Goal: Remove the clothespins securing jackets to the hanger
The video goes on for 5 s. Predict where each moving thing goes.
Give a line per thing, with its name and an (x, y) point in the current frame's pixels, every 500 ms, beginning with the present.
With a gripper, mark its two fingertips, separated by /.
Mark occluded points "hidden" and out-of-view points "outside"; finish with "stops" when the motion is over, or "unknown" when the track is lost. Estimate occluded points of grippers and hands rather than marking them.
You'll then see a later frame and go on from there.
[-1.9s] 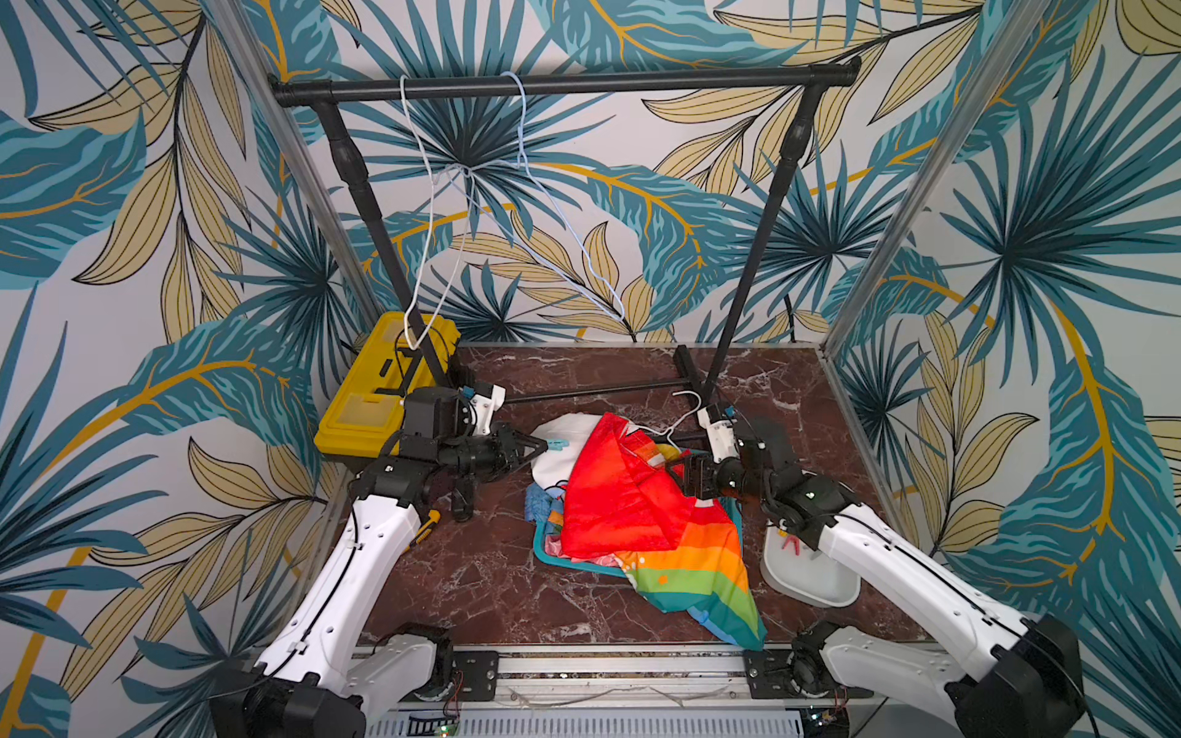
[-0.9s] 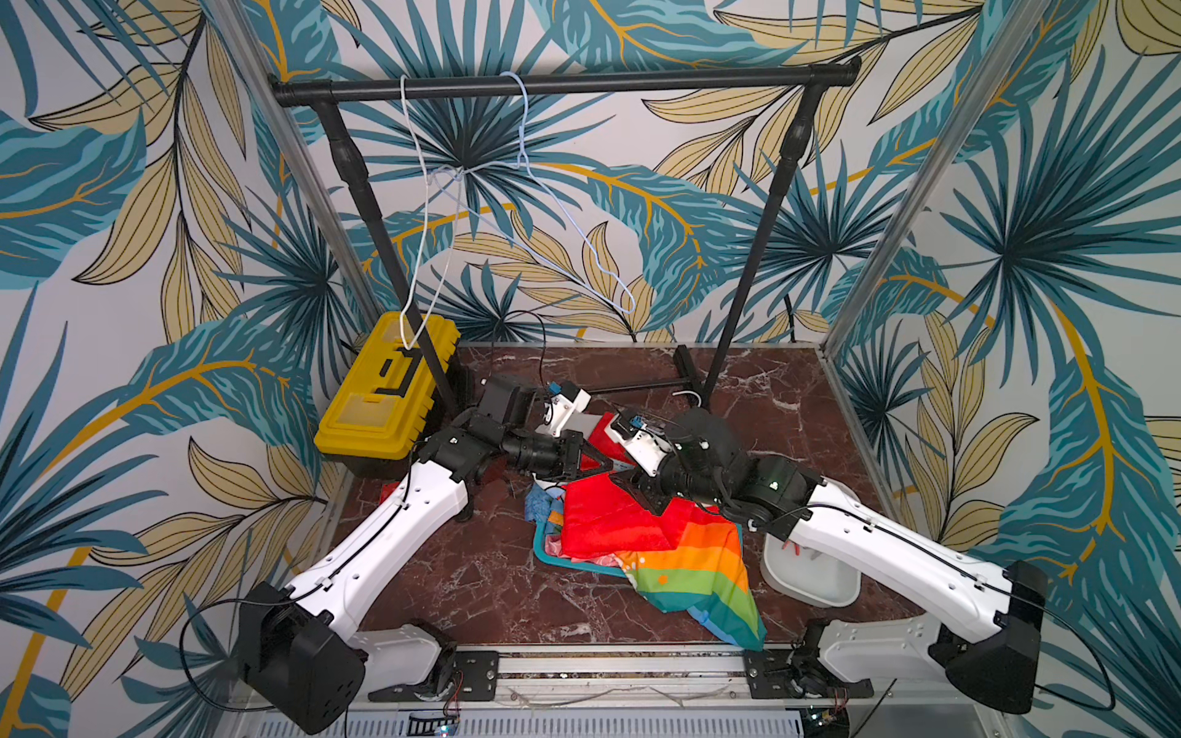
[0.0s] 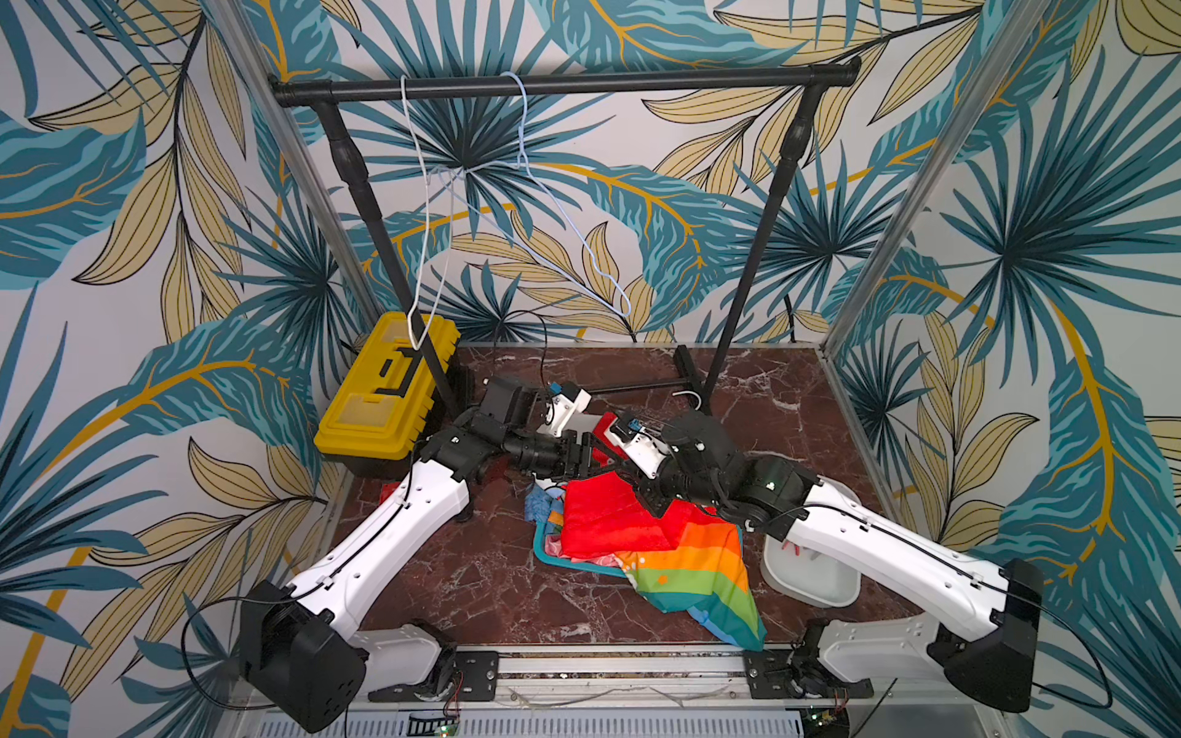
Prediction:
robot's left gripper: (600, 465)/(620, 462) (558, 447)/(587, 441) (557, 449)/(587, 443) (556, 450)/(586, 445) (554, 455)/(586, 450) (554, 455)/(587, 451) (558, 450)/(594, 449) (582, 434)/(620, 448) (586, 445)/(609, 456) (591, 443)/(591, 443) (562, 434)/(563, 434)
robot's right gripper: (620, 471)/(623, 466) (786, 451)/(791, 453) (804, 507)/(814, 516) (768, 444)/(789, 457) (684, 418)/(706, 429) (664, 412)/(677, 419) (659, 411)/(661, 411) (657, 415)/(657, 415) (657, 417)/(659, 417) (657, 426)/(658, 426) (684, 449)/(685, 448)

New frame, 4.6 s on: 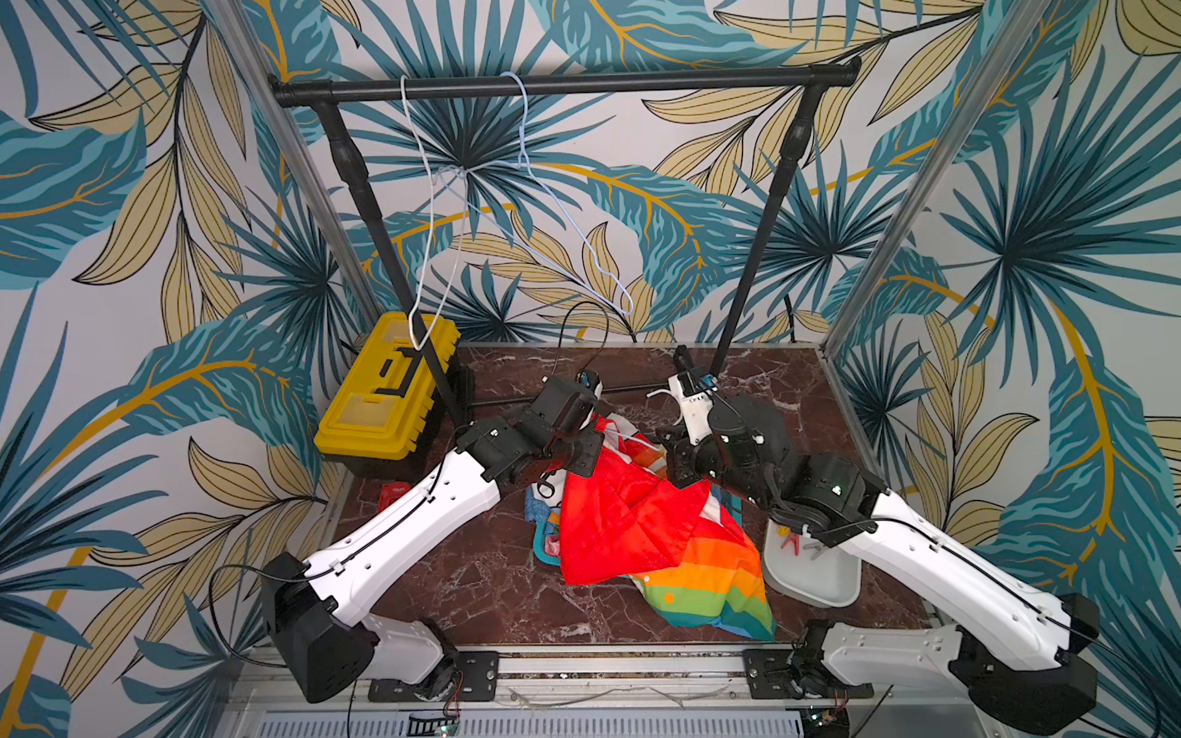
white wire hanger: (650, 439) (665, 434) (681, 428) (697, 383) (719, 343) (714, 359) (711, 363) (703, 359) (694, 356) (681, 324) (661, 235)
robot's left gripper: (587, 441)/(587, 441) (561, 433)/(561, 433) (575, 442)/(575, 442) (598, 479)/(601, 480) (604, 429)/(651, 459) (663, 434)/(704, 476) (690, 427)/(726, 462) (698, 432)/(699, 433) (669, 429)/(670, 429) (650, 423)/(651, 424) (647, 332)/(648, 332)
robot's right gripper: (660, 430)/(661, 430) (695, 454)/(696, 454) (725, 446)/(726, 445) (722, 357)/(724, 357) (753, 299)/(754, 299) (745, 311)/(746, 312) (745, 315)/(746, 315) (746, 315)/(748, 316) (725, 325)/(778, 342) (801, 352)/(853, 370) (776, 381)/(830, 396)

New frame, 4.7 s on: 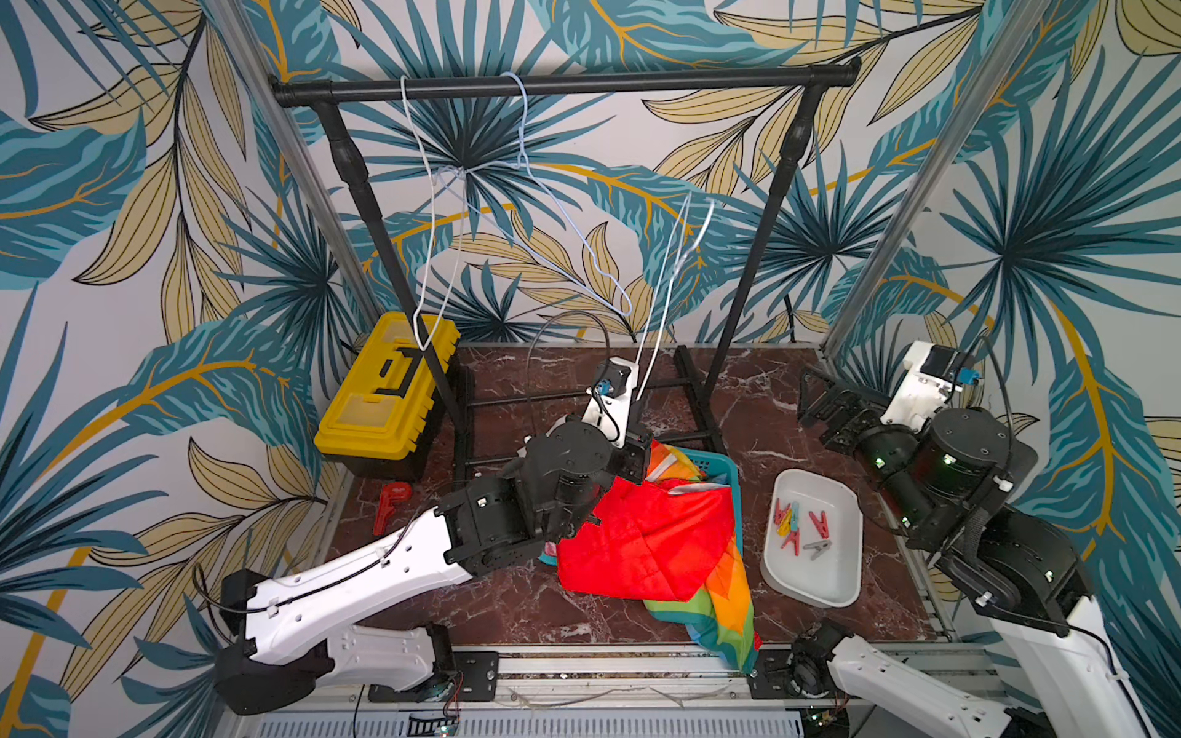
white wire hanger: (672, 295) (652, 178) (622, 190) (619, 198) (617, 207) (619, 214) (638, 213) stops
red and rainbow jacket: (657, 537) (657, 537) (657, 537) (657, 537) (657, 537) (657, 537) (657, 530) (654, 513) (644, 502) (649, 502) (653, 504)
robot's left gripper: (641, 403)/(642, 403) (646, 298)/(647, 298) (625, 286)/(626, 286) (597, 297)/(647, 294) (544, 395)/(590, 412) (535, 465)/(581, 467) (560, 473)/(587, 472) (584, 473)/(584, 473) (586, 468)/(586, 468) (582, 460)/(583, 460) (498, 467)/(528, 440)
robot's right gripper: (804, 369)/(858, 387) (773, 385)/(827, 399) (769, 387)/(823, 400) (745, 397)/(798, 407) (732, 471)/(781, 480) (699, 549)/(736, 559) (699, 558)/(702, 559) (686, 482)/(687, 482) (639, 436)/(639, 436) (691, 486)/(691, 486) (688, 494)/(688, 495)

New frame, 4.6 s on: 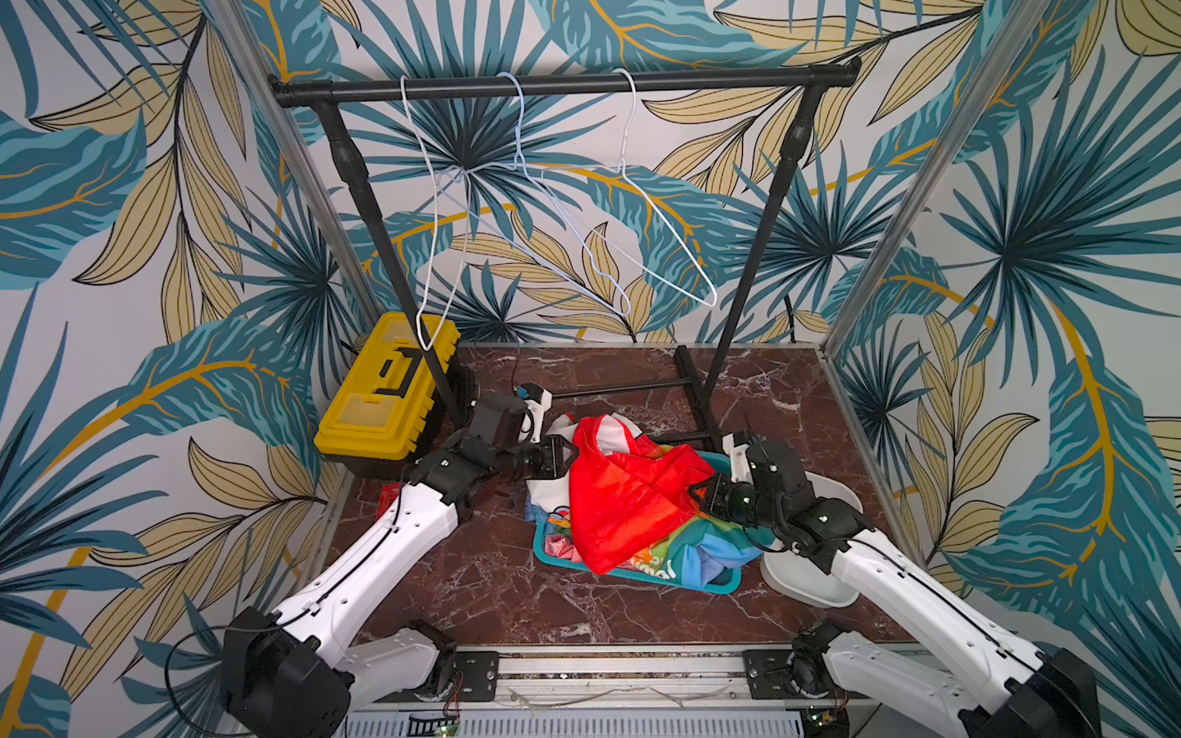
white garment: (563, 463) (562, 463) (561, 463) (563, 464) (572, 467) (585, 474) stops
robot's left gripper: (563, 452)/(578, 451) (506, 470)/(531, 440) (529, 465)/(546, 432) (555, 443)/(556, 442) (578, 443)/(579, 443) (612, 495)/(612, 495) (611, 502)/(611, 502) (608, 503)/(609, 503) (603, 504)/(604, 504) (605, 502)/(610, 503) (592, 496)/(617, 498)
robot's right gripper: (691, 489)/(691, 489) (688, 494)/(688, 494) (688, 491)/(688, 491) (686, 491)/(687, 492) (664, 478)/(664, 479) (645, 472)/(664, 477) (729, 478)/(737, 481) (691, 503)/(694, 504) (659, 499)/(673, 504) (655, 482)/(688, 492) (679, 465)/(717, 474)

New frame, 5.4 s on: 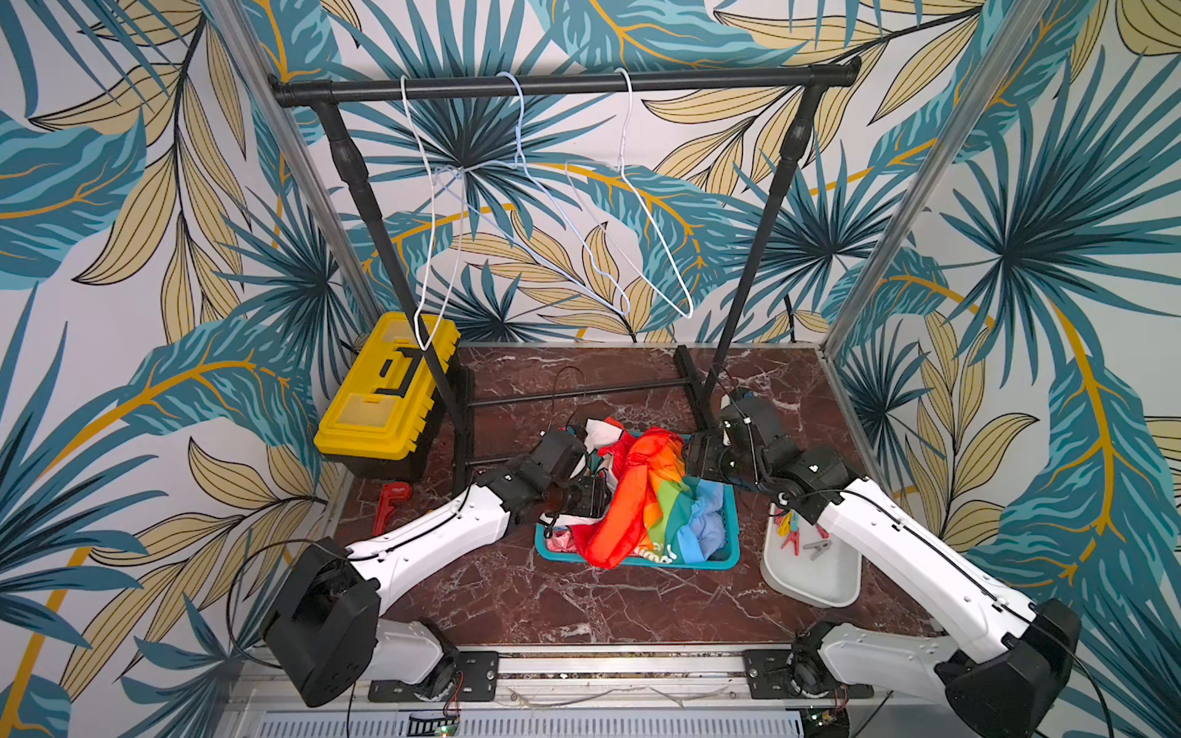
robot's left gripper: (582, 493)/(610, 496) (555, 464)/(586, 464) (557, 469)/(587, 468) (545, 453)/(583, 453) (466, 422)/(519, 420) (416, 443)/(466, 430) (417, 450)/(463, 439) (425, 445)/(471, 437) stops
robot's right gripper: (686, 451)/(725, 458) (642, 445)/(663, 446) (627, 476)/(645, 477) (644, 451)/(685, 456) (723, 415)/(775, 424) (787, 430)/(840, 449) (806, 443)/(855, 465) (771, 436)/(818, 448) stops

